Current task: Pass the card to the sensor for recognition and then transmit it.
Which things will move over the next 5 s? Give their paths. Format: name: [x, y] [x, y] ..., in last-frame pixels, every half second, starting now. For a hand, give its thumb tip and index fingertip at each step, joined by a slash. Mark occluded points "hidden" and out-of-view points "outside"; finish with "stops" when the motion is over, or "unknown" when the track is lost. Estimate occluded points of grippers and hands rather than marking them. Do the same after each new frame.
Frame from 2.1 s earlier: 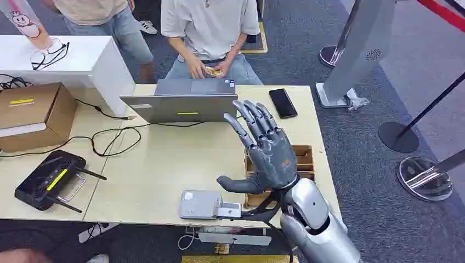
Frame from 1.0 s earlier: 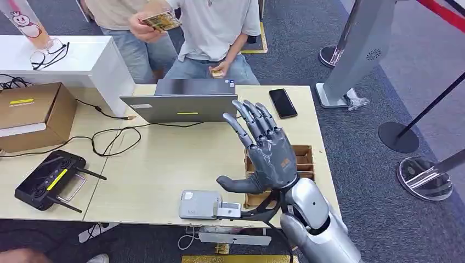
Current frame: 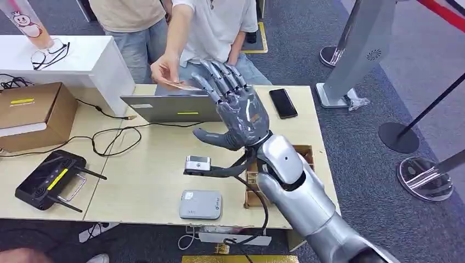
yellow printed card: [182, 86] [184, 96] [186, 106] [187, 113] [186, 113] [187, 109] [189, 109] [183, 119] [177, 140] [183, 158] [189, 169]
robot hand: [193, 131]/[193, 75] [194, 129]/[186, 75] [194, 127]/[180, 75] [194, 125]/[175, 76] [192, 121]/[176, 82] [188, 109]/[185, 101] [187, 109]/[185, 102] [184, 116]/[181, 109] [180, 133]/[177, 128] [185, 149]/[182, 145] [191, 159]/[188, 155]
human hand on the left: [175, 81]/[174, 87] [176, 89]/[177, 92] [176, 97]/[180, 97] [176, 104]/[181, 102] [176, 107]/[181, 104] [177, 108]/[182, 106] [187, 91]/[192, 96] [185, 50]/[185, 56] [165, 28]/[161, 35] [166, 29]/[162, 36] [190, 49]/[187, 57]
human hand on the right: [225, 67]/[226, 73] [224, 69]/[226, 75] [224, 72]/[225, 77] [223, 74]/[225, 79] [221, 74]/[223, 79] [217, 76]/[222, 80] [215, 76]/[220, 80] [210, 74]/[214, 79] [206, 71]/[209, 78] [208, 70]/[210, 78] [212, 71]/[213, 78]

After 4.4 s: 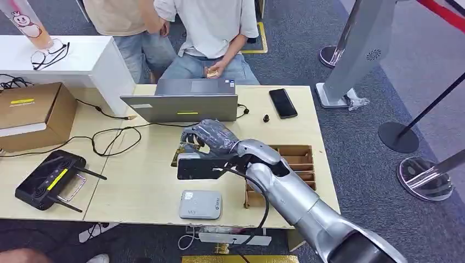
yellow printed card: [182, 156] [188, 167] [195, 179] [200, 188] [204, 195] [200, 204] [196, 207] [197, 204] [200, 202] stops
robot hand: [184, 147]/[181, 144] [190, 158]/[187, 154] [197, 169]/[194, 164] [200, 178]/[196, 174] [203, 186]/[197, 181] [200, 195]/[194, 190] [198, 198]/[192, 194] [202, 196]/[195, 192] [205, 193]/[200, 190] [206, 195]/[201, 191] [206, 197]/[201, 193]
human hand on the left: [163, 26]/[159, 33] [187, 47]/[183, 54] [211, 67]/[207, 75] [213, 70]/[209, 78] [215, 68]/[212, 77] [218, 68]/[215, 77] [218, 66]/[216, 76] [215, 67]/[213, 76] [215, 64]/[215, 75] [216, 67]/[214, 77] [213, 67]/[210, 77]
human hand on the right: [207, 70]/[210, 78] [211, 71]/[213, 78] [215, 72]/[215, 78] [215, 73]/[215, 79] [218, 71]/[218, 78] [220, 70]/[219, 78] [220, 68]/[220, 77] [217, 69]/[216, 78] stops

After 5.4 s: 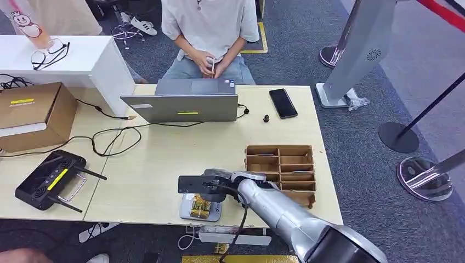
yellow printed card: [201, 206] [200, 205] [196, 199] [189, 180] [188, 160] [200, 141] [204, 130] [198, 119] [188, 111] [179, 105] [170, 106]
robot hand: [206, 198]/[201, 193] [204, 197]/[200, 192] [200, 191]/[196, 186] [193, 172]/[189, 167] [192, 153]/[188, 147] [206, 134]/[201, 129] [210, 127]/[206, 120] [207, 118]/[204, 111] [194, 112]/[192, 105] [180, 108]/[177, 100] [175, 118]/[164, 96]
human hand on the left: [214, 59]/[213, 74] [216, 64]/[215, 76] [220, 62]/[219, 74] [218, 66]/[216, 76] [209, 53]/[209, 68] [179, 41]/[192, 60] [171, 47]/[184, 75] [164, 79]/[181, 105] [166, 94]/[178, 111] [171, 103]/[175, 111] [160, 102]/[171, 110]
human hand on the right: [216, 68]/[214, 77] [218, 68]/[217, 77] [223, 68]/[222, 77] [220, 69]/[220, 77] [217, 70]/[219, 78] [224, 69]/[225, 77] [222, 69]/[224, 78] [216, 73]/[220, 79] stops

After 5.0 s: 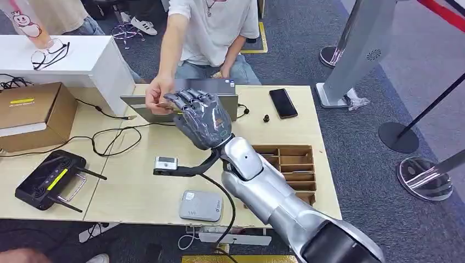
yellow printed card: [170, 106] [156, 65] [185, 52] hidden hidden hidden hidden hidden [206, 66] [204, 65] [200, 63]
robot hand: [175, 118]/[164, 96] [177, 126]/[169, 78] [185, 128]/[201, 73] [209, 137]/[218, 83] [234, 147]/[234, 93] [245, 150]/[240, 96] [245, 150]/[239, 95] [224, 158]/[216, 102] [212, 160]/[205, 106] [218, 162]/[212, 107] [227, 165]/[223, 107]
human hand on the left: [160, 102]/[171, 110] [145, 61]/[154, 73] [194, 49]/[189, 54] [199, 59]/[195, 64] [205, 69]/[201, 74] [209, 72]/[205, 78] [211, 71]/[207, 78] [207, 66]/[201, 76] [209, 62]/[201, 74] [208, 60]/[199, 72] [205, 59]/[195, 70]
human hand on the right: [216, 74]/[220, 79] [213, 73]/[217, 78] [215, 68]/[217, 76] [213, 70]/[214, 77] [211, 73]/[212, 78] [211, 73]/[211, 78] [213, 72]/[211, 78] [206, 71]/[203, 77] [205, 68]/[201, 75] [203, 66]/[198, 74] [200, 65]/[195, 73]

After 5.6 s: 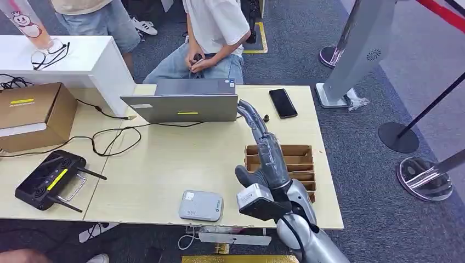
robot hand: [238, 168]/[237, 108] [236, 168]/[234, 108] [233, 168]/[232, 105] [227, 167]/[225, 102] [223, 167]/[214, 104] [214, 163]/[205, 105] [212, 161]/[204, 105] [208, 159]/[203, 103] [216, 162]/[212, 105] [222, 167]/[222, 109] [215, 165]/[213, 107]
human hand on the left: [202, 57]/[191, 68] [203, 54]/[192, 65] [205, 61]/[196, 72] [209, 66]/[202, 76] [205, 66]/[198, 76] [180, 68]/[177, 76] [176, 70]/[173, 76] [175, 75]/[171, 80] [174, 72]/[170, 78] [172, 67]/[168, 74] [173, 68]/[168, 75]
human hand on the right: [196, 63]/[192, 71] [197, 64]/[191, 73] [201, 66]/[195, 75] [207, 70]/[203, 78] [203, 70]/[199, 77] [203, 71]/[199, 76] [206, 46]/[202, 54] [214, 1]/[210, 2] [214, 1]/[210, 3] [211, 1]/[207, 2] [211, 2]/[203, 3]

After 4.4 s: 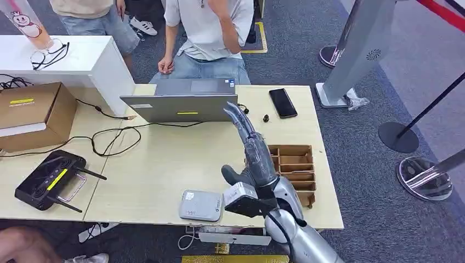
yellow printed card: hidden hidden [207, 4] [199, 24] [189, 49] [179, 62] [172, 65] stops
robot hand: [224, 167]/[224, 109] [216, 165]/[215, 107] [209, 164]/[206, 106] [207, 164]/[206, 105] [208, 164]/[207, 104] [206, 168]/[211, 107] [201, 177]/[211, 117] [200, 180]/[214, 124] [213, 175]/[219, 125] [226, 170]/[225, 125] [233, 167]/[228, 125]
human hand on the left: [172, 67]/[168, 73] [173, 68]/[168, 74] [173, 69]/[168, 75] [177, 65]/[172, 71] [182, 60]/[177, 65] [184, 55]/[178, 61] [177, 60]/[170, 65] [177, 54]/[170, 57] stops
human hand on the right: [211, 1]/[208, 2] [211, 2]/[204, 3] [211, 3]/[200, 3] [201, 23]/[192, 26] [189, 49]/[184, 55] [178, 61]/[174, 69] [169, 67]/[166, 74] [170, 73]/[166, 78] [169, 71]/[165, 77] [167, 68]/[164, 75] [166, 66]/[163, 75]

